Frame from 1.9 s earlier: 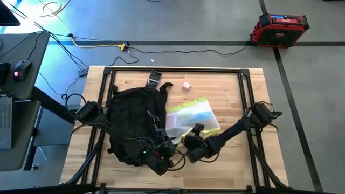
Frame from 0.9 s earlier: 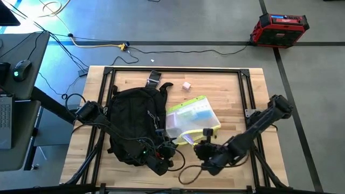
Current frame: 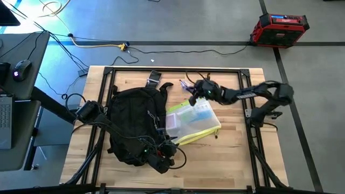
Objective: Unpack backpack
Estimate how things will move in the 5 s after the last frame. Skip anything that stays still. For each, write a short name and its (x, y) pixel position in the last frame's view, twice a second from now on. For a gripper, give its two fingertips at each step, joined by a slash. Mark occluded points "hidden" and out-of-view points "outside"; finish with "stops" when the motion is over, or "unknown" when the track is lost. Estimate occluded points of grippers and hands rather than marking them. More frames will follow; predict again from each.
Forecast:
right gripper: (187, 86)/(185, 89) (184, 87)/(182, 91) (194, 106)/(192, 113) (188, 114)/(187, 122) (183, 123)/(183, 130) (178, 132)/(178, 138) (180, 132)/(179, 138) (181, 132)/(181, 138) (183, 133)/(182, 137) (192, 130)/(192, 135) (193, 92)/(191, 97)

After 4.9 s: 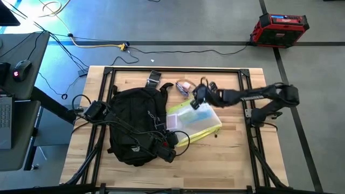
translucent pouch with yellow zipper: (191, 121) (191, 121) (191, 121) (191, 121) (191, 121) (193, 119) (192, 115) (191, 115) (191, 118) (192, 127) (192, 136)
small black block: hidden hidden (188, 95) (188, 95) (188, 95) (188, 94) (183, 91) stops
flat pale green box: (186, 117) (186, 117) (186, 117) (186, 117) (186, 117) hidden hidden hidden hidden hidden (196, 138)
left gripper: (175, 141)/(177, 143) (176, 141)/(177, 143) (176, 141)/(177, 143) (176, 141)/(177, 143) (176, 131)/(178, 138) (177, 130)/(179, 133) (177, 131)/(178, 134) (177, 132)/(178, 135) (176, 134)/(177, 137) (172, 139)/(174, 142) (169, 145)/(171, 147)
right gripper: (194, 92)/(192, 97) (189, 92)/(187, 97) (192, 93)/(190, 100) (194, 126)/(193, 134) (187, 134)/(186, 140) (186, 132)/(185, 138) (187, 130)/(185, 136) (184, 130)/(182, 135) (184, 126)/(182, 132) (187, 116)/(186, 122) (191, 107)/(189, 113)

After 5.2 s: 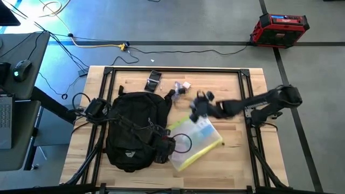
translucent pouch with yellow zipper: (192, 140) (192, 140) (192, 139) (191, 135) (190, 132) (189, 131) (188, 130) stops
flat pale green box: (196, 138) (197, 138) (197, 137) (195, 133) (194, 129) (194, 127) (192, 125) stops
right gripper: (192, 103)/(190, 109) (192, 96)/(190, 103) (192, 94)/(190, 101) (192, 113)/(189, 119) (192, 132)/(188, 137) (192, 142)/(189, 147) (194, 142)/(190, 147) (194, 146)/(191, 151) (194, 144)/(191, 149) (193, 141)/(189, 147) (191, 145)/(188, 150)

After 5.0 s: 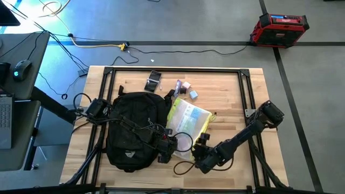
flat pink box: (184, 144) (184, 144) (184, 144) (185, 145) (185, 145) (185, 145) (185, 145) (185, 145) (186, 146) (195, 143) (206, 130)
right gripper: (191, 145)/(188, 150) (192, 142)/(189, 148) (199, 143)/(195, 148) (201, 150)/(197, 155) (195, 149)/(192, 155) (196, 149)/(192, 155) (194, 148)/(190, 154) (189, 143)/(186, 149) (190, 145)/(188, 149) (198, 143)/(196, 146) (209, 129)/(207, 133)

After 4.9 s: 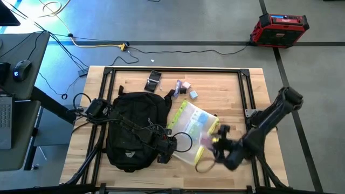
translucent pouch with yellow zipper: (191, 133) (191, 133) (191, 133) (191, 133) (191, 133) (191, 132) (190, 131) (186, 130) stops
flat pink box: (206, 140) (205, 90) (204, 79) stops
flat pale green box: (195, 129) (196, 130) (196, 130) (196, 130) (196, 130) (196, 130) (195, 129) (189, 126) stops
left gripper: (170, 145)/(172, 148) (170, 145)/(172, 148) (171, 145)/(172, 148) (171, 145)/(172, 148) (170, 145)/(172, 148) (170, 145)/(171, 148) (169, 145)/(171, 147) (164, 143)/(166, 145) (171, 134)/(171, 141) (175, 128)/(175, 136) (176, 132)/(176, 136)
right gripper: (209, 139)/(208, 143) (207, 89)/(206, 93) (206, 79)/(204, 83) (206, 94)/(204, 100) (204, 122)/(202, 130) (201, 148)/(198, 154) (199, 142)/(196, 147) (202, 139)/(198, 144) (197, 143)/(194, 149) (195, 143)/(192, 149) (195, 140)/(191, 146)

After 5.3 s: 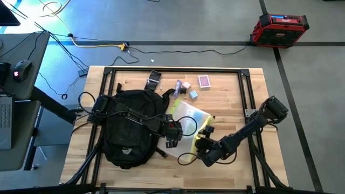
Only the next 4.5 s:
flat pale green box: (188, 127) (188, 129) (196, 139) (209, 153) (207, 151) (204, 143) (200, 122) (197, 101) (195, 79) (186, 86)
right gripper: (194, 135)/(190, 141) (193, 135)/(190, 140) (198, 142)/(196, 146) (210, 153)/(207, 158) (206, 149)/(203, 154) (203, 141)/(200, 146) (201, 120)/(198, 126) (199, 100)/(196, 105) (197, 78)/(194, 82) (189, 82)/(187, 87)

